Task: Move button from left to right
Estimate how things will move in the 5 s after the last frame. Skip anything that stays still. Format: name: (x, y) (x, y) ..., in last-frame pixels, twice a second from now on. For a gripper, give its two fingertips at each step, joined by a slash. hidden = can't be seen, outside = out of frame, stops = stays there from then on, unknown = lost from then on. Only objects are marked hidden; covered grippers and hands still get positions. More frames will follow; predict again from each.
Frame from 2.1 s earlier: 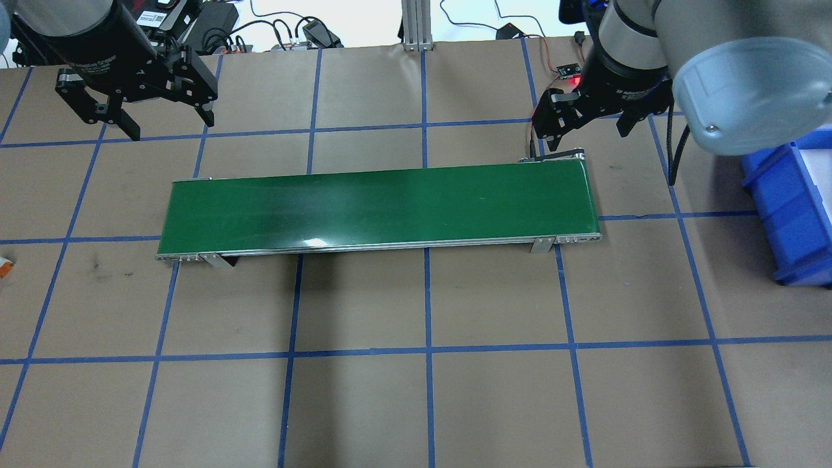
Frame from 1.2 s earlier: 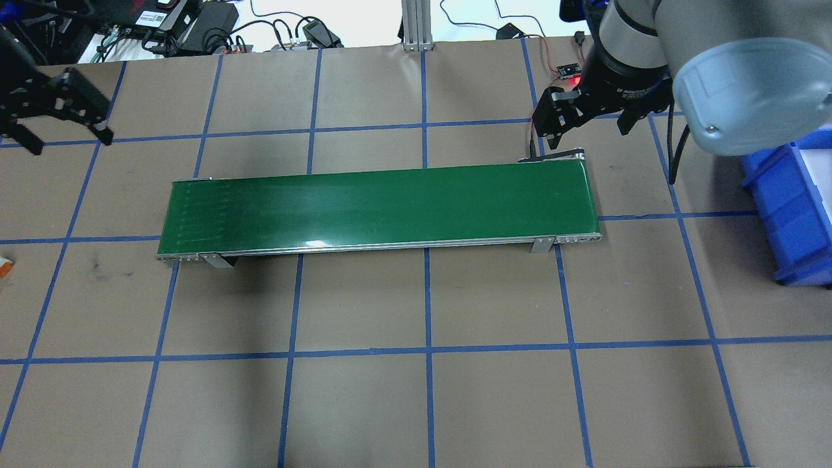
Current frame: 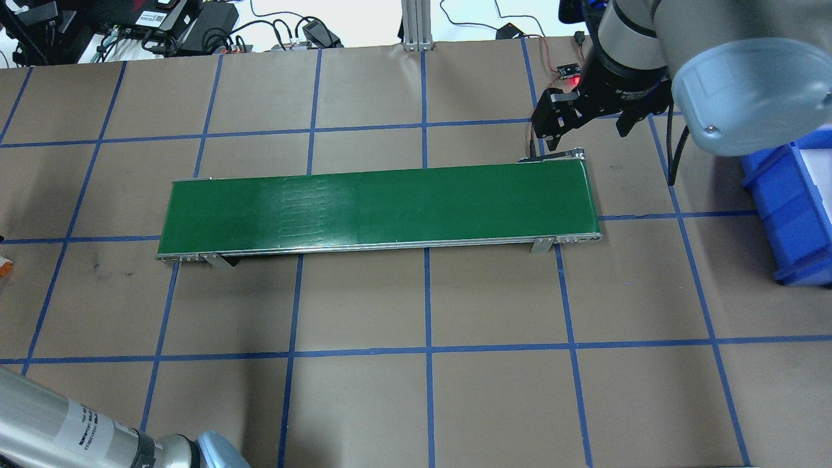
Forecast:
green-capped push button: (1, 266) (1, 266) (1, 266) hidden (50, 206) (132, 185) (171, 190) (208, 192) (239, 199) (276, 201) (318, 198)
left gripper: outside outside outside outside outside (122, 181)/(131, 175) (158, 188)/(168, 179) (192, 192)/(201, 180) (205, 204)/(211, 188) (202, 208)/(208, 192) (129, 215)/(143, 208)

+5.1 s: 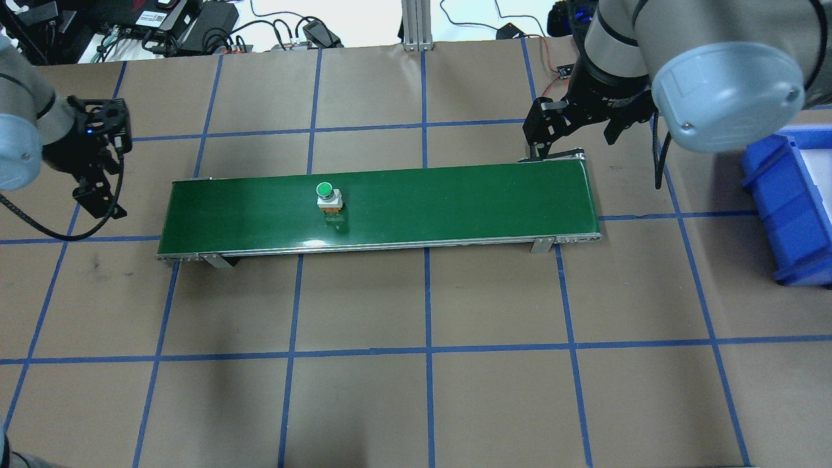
green-capped push button: (329, 198) (373, 196) (412, 194) (443, 192) (494, 190) (526, 189) (549, 185) (616, 164) (772, 134) hidden hidden
left gripper: (104, 217)/(121, 213) (76, 217)/(92, 217) (104, 192)/(115, 195) (100, 148)/(158, 148) (191, 125)/(261, 112) (192, 133)/(267, 122) (185, 146)/(261, 136) (185, 139)/(261, 129) stops
right gripper: (541, 156)/(610, 143) (509, 141)/(569, 129) (478, 151)/(531, 143) (471, 155)/(524, 152) (479, 172)/(528, 170) (504, 186)/(547, 181) (533, 184)/(564, 174) (599, 163)/(631, 152) (750, 136)/(787, 121) outside outside

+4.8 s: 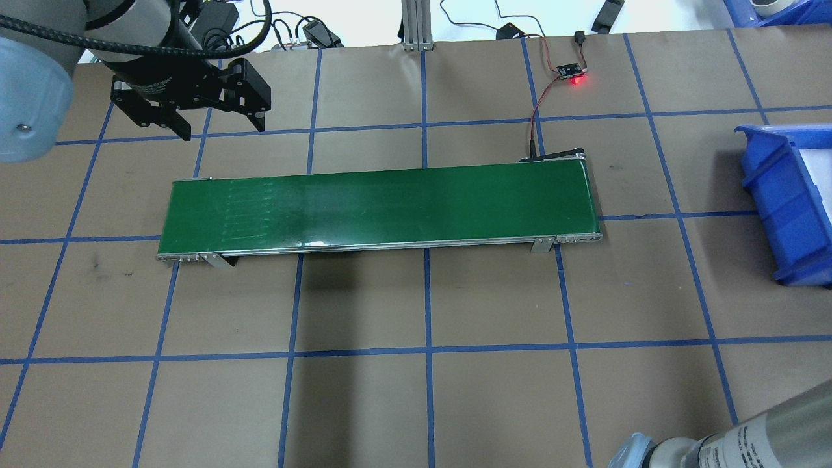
left gripper: (187, 139)/(263, 130) (187, 139)/(263, 130) (186, 139)/(260, 130) (186, 139)/(260, 130) (186, 138)/(260, 129) (183, 133)/(258, 125) (180, 131)/(255, 124) (178, 117)/(254, 109) stops
right gripper: outside outside (819, 185)/(831, 182) (819, 187)/(831, 183) (818, 183)/(831, 178) (821, 172)/(831, 166) (720, 140)/(781, 133) (599, 131)/(671, 123) (539, 137)/(612, 127) (534, 141)/(606, 130) (536, 144)/(608, 132)

